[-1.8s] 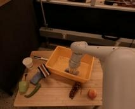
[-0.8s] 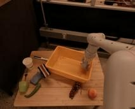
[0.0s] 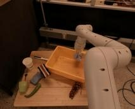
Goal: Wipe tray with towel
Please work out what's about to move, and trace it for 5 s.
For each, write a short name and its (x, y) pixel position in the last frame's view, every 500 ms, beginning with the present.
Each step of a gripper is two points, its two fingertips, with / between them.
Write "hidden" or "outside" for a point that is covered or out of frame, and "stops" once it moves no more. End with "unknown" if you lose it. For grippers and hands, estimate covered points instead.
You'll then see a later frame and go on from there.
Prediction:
blue-gray towel: (78, 57) (73, 61) (67, 65) (68, 68) (78, 70) (83, 67) (80, 62) (74, 60) (68, 63) (67, 67) (73, 70)
robot's right gripper: (77, 54)/(77, 54) (65, 55)/(66, 55) (61, 62)/(62, 62) (69, 68)/(70, 68) (81, 70)/(81, 70) (83, 65)/(84, 65) (81, 59)/(82, 59) (74, 58)/(75, 58) (66, 60)/(67, 60) (66, 66)/(67, 66) (73, 70)/(74, 70)

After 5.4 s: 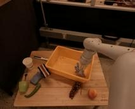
blue-gray towel: (80, 71) (83, 65) (79, 59) (71, 55) (62, 60) (65, 66) (74, 70) (81, 67) (82, 60) (75, 55) (66, 57)
robot's right gripper: (80, 69)/(81, 69) (83, 64)/(84, 64) (79, 57)/(80, 57) (70, 54)/(71, 54) (62, 59)/(63, 59) (63, 66)/(64, 66) (74, 69)/(75, 69) (83, 67)/(84, 67) (82, 59)/(83, 59) (74, 53)/(75, 53) (65, 56)/(66, 56)

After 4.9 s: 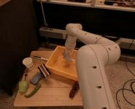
blue-gray towel: (67, 56) (64, 61) (64, 64) (68, 65) (73, 64) (74, 60) (72, 57) (68, 59) (65, 62) (67, 66) (75, 70)
robot's right gripper: (67, 55)/(68, 55) (62, 61)/(63, 61) (65, 64)/(65, 64) (70, 64)/(71, 65) (74, 63)/(75, 63) (75, 58)/(75, 59) (72, 56)/(73, 56) (66, 57)/(67, 57) (62, 60)/(62, 60) (69, 65)/(69, 65) (77, 70)/(78, 70)

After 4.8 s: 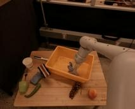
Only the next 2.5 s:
blue-gray towel: (72, 69) (79, 71) (83, 64) (82, 58) (74, 59) (69, 59)
robot's right gripper: (73, 68)/(74, 68) (80, 69)/(80, 69) (84, 62)/(85, 62) (83, 56)/(83, 56) (74, 57)/(75, 57) (68, 60)/(68, 60)

